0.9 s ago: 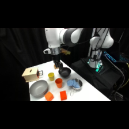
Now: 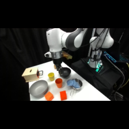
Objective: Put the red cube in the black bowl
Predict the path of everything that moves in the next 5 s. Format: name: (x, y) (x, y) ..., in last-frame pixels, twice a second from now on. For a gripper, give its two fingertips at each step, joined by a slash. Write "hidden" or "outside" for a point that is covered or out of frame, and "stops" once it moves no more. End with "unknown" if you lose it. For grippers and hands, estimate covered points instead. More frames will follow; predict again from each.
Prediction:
gripper: (58, 70)/(61, 76) (59, 75)/(63, 82) (60, 81)/(63, 90) (60, 85)/(63, 95) (60, 88)/(63, 98) (62, 89)/(64, 99) (63, 90)/(65, 99) (62, 91)/(65, 100) (63, 93)/(65, 100) (63, 94)/(64, 99) (64, 92)/(65, 98)

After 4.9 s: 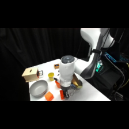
red cube: (63, 94) (63, 89) (62, 83) (61, 78) (60, 72) (61, 68) (62, 67) (63, 67) (64, 68) (64, 71) (64, 73)
gripper: (63, 93)/(65, 98) (64, 89)/(66, 94) (63, 84)/(64, 89) (61, 76)/(62, 80) (60, 70)/(60, 74) (62, 67)/(62, 70) (63, 66)/(63, 68) (63, 66)/(63, 68) (64, 68)/(64, 70) (64, 70)/(64, 72) (64, 69)/(64, 73)

